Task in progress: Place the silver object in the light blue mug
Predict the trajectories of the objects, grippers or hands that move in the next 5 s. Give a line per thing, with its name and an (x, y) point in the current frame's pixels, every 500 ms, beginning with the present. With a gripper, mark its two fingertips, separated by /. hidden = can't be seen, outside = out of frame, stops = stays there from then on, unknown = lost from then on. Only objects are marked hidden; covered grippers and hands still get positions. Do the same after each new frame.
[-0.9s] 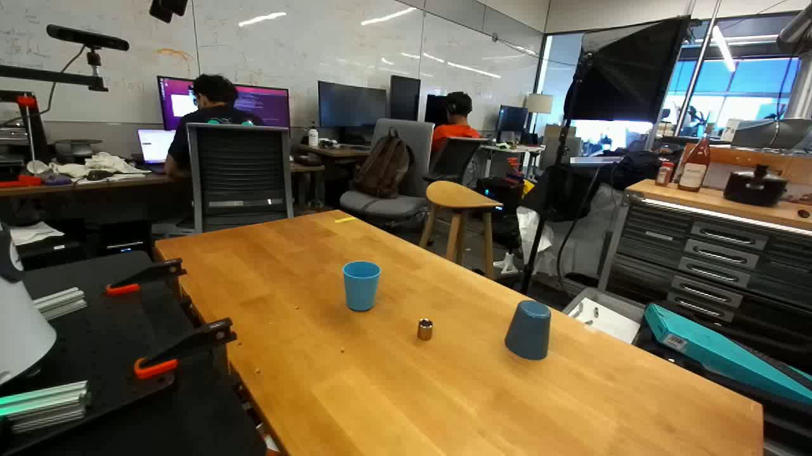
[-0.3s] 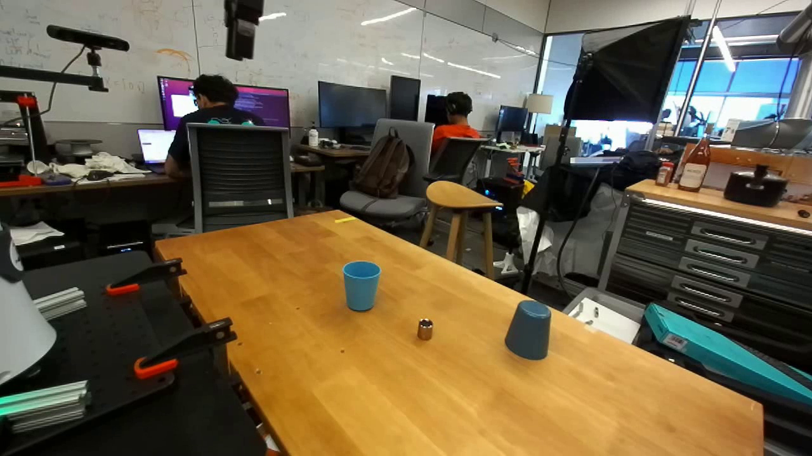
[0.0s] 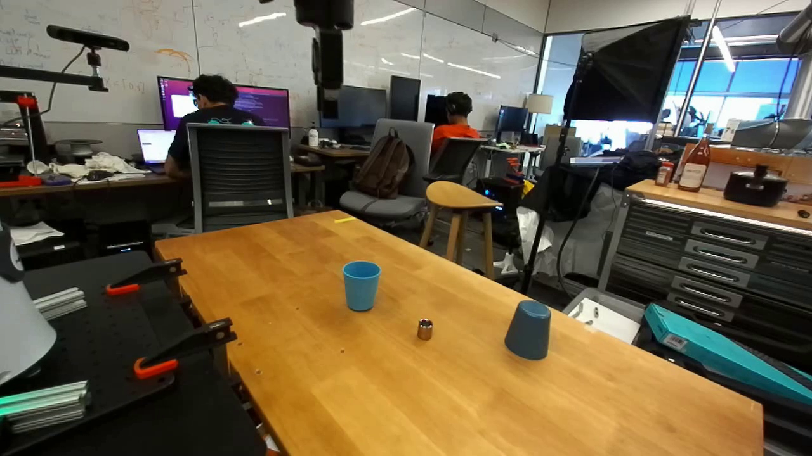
silver metal socket: (425, 329) (425, 329) (425, 329) (425, 329) (426, 328) (427, 327) (428, 327) (430, 320) (435, 301) (416, 261) (386, 245)
gripper: (331, 117)/(324, 111) (396, 216)/(399, 197) (428, 292)/(437, 270) (428, 334)/(440, 313) (418, 338)/(433, 322) (407, 340)/(414, 335) (409, 343)/(425, 331) (418, 340)/(430, 331) (423, 334)/(429, 329) (422, 269)/(426, 264) (364, 252)/(367, 248)

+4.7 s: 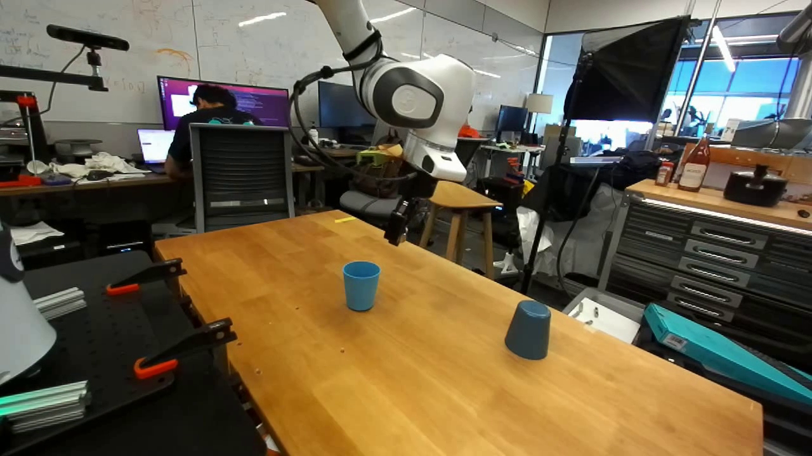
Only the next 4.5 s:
silver metal socket: (400, 236) (374, 252) (355, 265) hidden hidden hidden hidden hidden hidden hidden
light blue cup: (362, 286) (362, 286) (359, 287) (357, 282) (369, 271) (368, 281) (372, 285) (381, 278) (374, 289) (372, 294)
gripper: (394, 251)/(397, 246) (352, 260)/(355, 256) (344, 282)/(348, 278) (354, 280)/(362, 269) (370, 258)/(376, 246) (365, 278)/(368, 273) (368, 285)/(368, 284) (380, 268)/(381, 268) (371, 282)/(371, 281) (372, 284)/(375, 277)

